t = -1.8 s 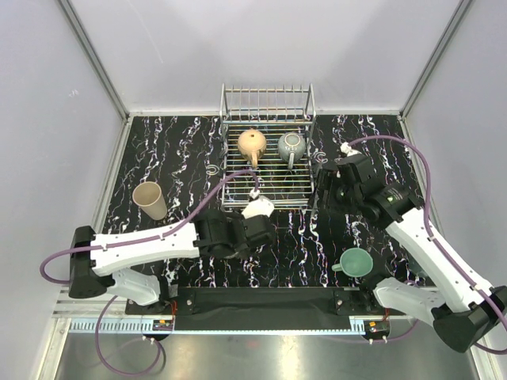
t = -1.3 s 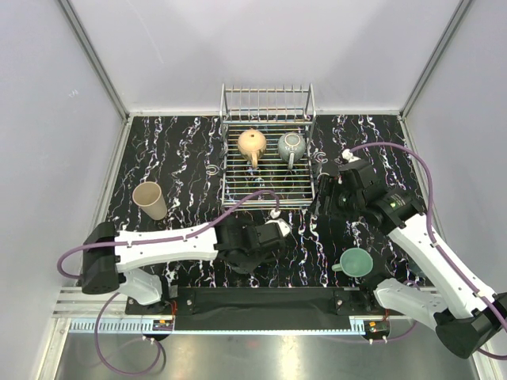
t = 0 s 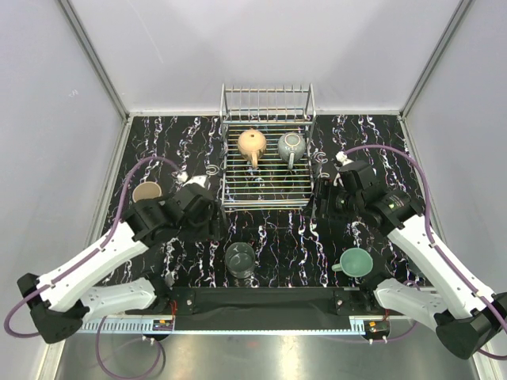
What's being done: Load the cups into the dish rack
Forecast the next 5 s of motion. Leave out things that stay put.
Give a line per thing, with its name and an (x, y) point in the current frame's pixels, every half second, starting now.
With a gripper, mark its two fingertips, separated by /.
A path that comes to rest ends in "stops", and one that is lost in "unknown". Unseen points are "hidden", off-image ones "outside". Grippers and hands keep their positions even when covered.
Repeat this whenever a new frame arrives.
dark grey mug: (240, 260) (240, 260) (240, 259) (239, 251) (248, 231) (259, 209) (264, 203) (268, 204) (273, 189) (279, 173) (286, 168)
robot's left gripper: (203, 235)/(223, 235) (208, 257)/(227, 249) (220, 266)/(229, 261) (221, 260)/(222, 260) (238, 228)/(239, 228) (240, 200)/(241, 201) (251, 196)/(252, 197) (252, 194)/(254, 196) (203, 183)/(233, 199) (181, 165)/(213, 169) (188, 176)/(216, 179)
robot's right gripper: (304, 213)/(324, 216) (302, 215)/(322, 217) (300, 215)/(320, 218) (292, 226)/(311, 228) (277, 224)/(290, 234) (272, 213)/(278, 232) (272, 212)/(275, 225) (274, 218)/(274, 221) (277, 195)/(279, 197) (280, 189)/(283, 189) (288, 181)/(291, 181)

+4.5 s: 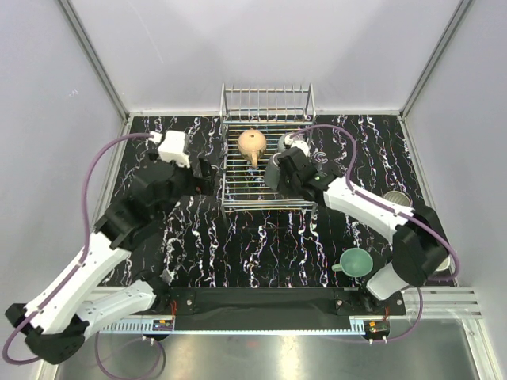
light grey round mug: (292, 147) (292, 144) (292, 140) (292, 138) stops
dark grey mug: (280, 172) (287, 167) (292, 165) (291, 161) stops
robot's left gripper: (183, 166)/(215, 170) (188, 176)/(217, 180) (188, 175)/(217, 179) (189, 176)/(217, 180) (189, 176)/(217, 180) (191, 177)/(219, 182) (223, 192)/(246, 204) (228, 204)/(251, 213) (224, 205)/(248, 214) (227, 206)/(250, 215) (228, 207)/(251, 215)
robot's right gripper: (280, 188)/(283, 188) (289, 181)/(292, 181) (295, 179)/(298, 179) (293, 175)/(296, 175) (292, 173)/(295, 172) (283, 170)/(303, 169) (299, 168)/(324, 171) (369, 185)/(389, 198) (386, 192)/(402, 206) (381, 195)/(394, 207) (383, 197)/(386, 200)

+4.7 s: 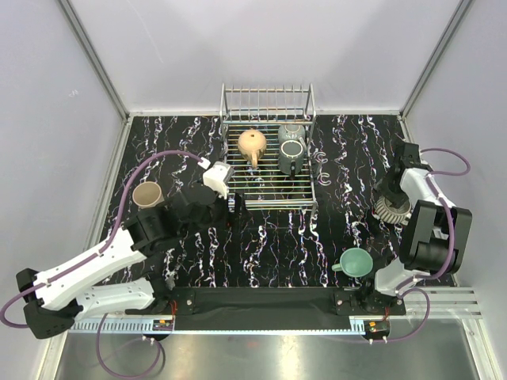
striped cream mug: (393, 209) (386, 204) (371, 184) (355, 136) (327, 138) (316, 142) (312, 144) (311, 145) (309, 147) (304, 151) (291, 155)
robot's left gripper: (227, 206)/(251, 215) (235, 209)/(254, 219) (242, 203)/(261, 216) (278, 183)/(295, 202) (311, 160)/(330, 185) (307, 157)/(324, 182) (314, 154)/(324, 172) (318, 158)/(321, 164) (315, 160)/(317, 164) (312, 165)/(314, 169) (281, 169)/(285, 172)
robot's right gripper: (380, 195)/(392, 205) (382, 199)/(382, 199) (364, 169)/(364, 169) (360, 114)/(360, 114) (331, 115)/(331, 115) (321, 121)/(321, 121) (315, 126)/(315, 126) (315, 126)/(315, 126) (314, 127)/(314, 127) (313, 125)/(307, 134) (302, 134)/(296, 155)

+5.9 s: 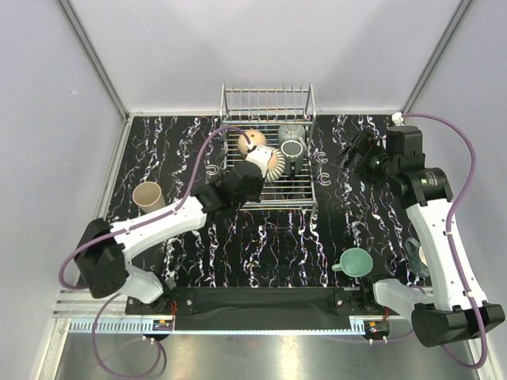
peach round mug: (252, 144) (251, 143) (250, 142) (249, 140) (244, 138) stops
striped cream mug: (269, 164) (264, 163) (264, 162) (264, 161) (263, 156) stops
robot's left gripper: (255, 182)/(260, 184) (254, 182)/(258, 183) (259, 183)/(263, 184) (254, 180)/(258, 181) (255, 173)/(259, 174) (253, 170)/(257, 171) (248, 168)/(261, 170) (242, 168)/(261, 171) (253, 181)/(273, 187) (252, 207)/(270, 215) (250, 212)/(266, 222)
robot's right gripper: (334, 162)/(357, 174) (340, 165)/(364, 177) (340, 165)/(365, 176) (340, 165)/(365, 176) (341, 166)/(365, 177) (341, 166)/(366, 177) (341, 167)/(366, 179) (349, 174)/(373, 187) (395, 193)/(417, 212) (426, 218)/(440, 241) (432, 233)/(439, 255)

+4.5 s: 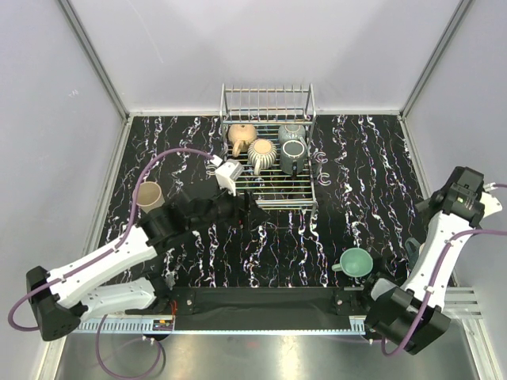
tall blue-grey mug with cream interior: (428, 259) (428, 259) (428, 259) (423, 250) (407, 223) (350, 157) (327, 160) (324, 176) (324, 177) (309, 180) (255, 168)
robot's left gripper: (252, 207)/(270, 215) (250, 212)/(266, 222) (248, 212)/(264, 222) (247, 212)/(263, 223) (253, 214)/(268, 223) (286, 216)/(295, 218) (316, 208)/(319, 205) (329, 197)/(326, 191) (336, 195)/(335, 193) (316, 200)/(318, 199) (249, 175)/(253, 175)
robot's right gripper: (426, 218)/(440, 241) (432, 233)/(439, 255) (430, 236)/(434, 254) (427, 248)/(427, 250) (420, 211)/(420, 212) (354, 149)/(355, 150) (337, 164)/(337, 163) (334, 184)/(334, 183) (333, 184)/(334, 183) (329, 186)/(341, 171) (336, 172)/(353, 178)

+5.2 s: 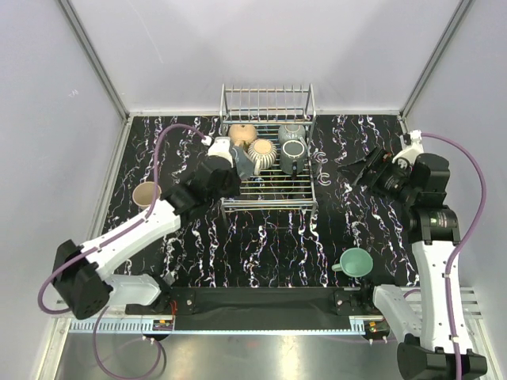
mint green cup: (355, 262) (355, 262) (355, 262) (355, 262) (355, 262) (355, 262) (355, 262) (355, 262) (356, 263) (349, 238) (328, 174)
robot's left gripper: (236, 180)/(240, 180) (234, 186)/(238, 186) (238, 175)/(242, 175) (239, 174)/(242, 174) (231, 172)/(250, 173) (220, 178)/(246, 175) (240, 215)/(260, 208) (245, 212)/(263, 206) (245, 210)/(262, 206) (250, 213)/(269, 212) (286, 219)/(300, 223)
robot's right gripper: (339, 169)/(356, 177) (344, 168)/(364, 177) (344, 169)/(364, 177) (345, 172)/(366, 183) (345, 187)/(368, 202) (342, 199)/(364, 218) (341, 231)/(357, 254) (345, 245)/(357, 267) (349, 253)/(350, 255) (344, 218)/(344, 218) (328, 169)/(328, 169)

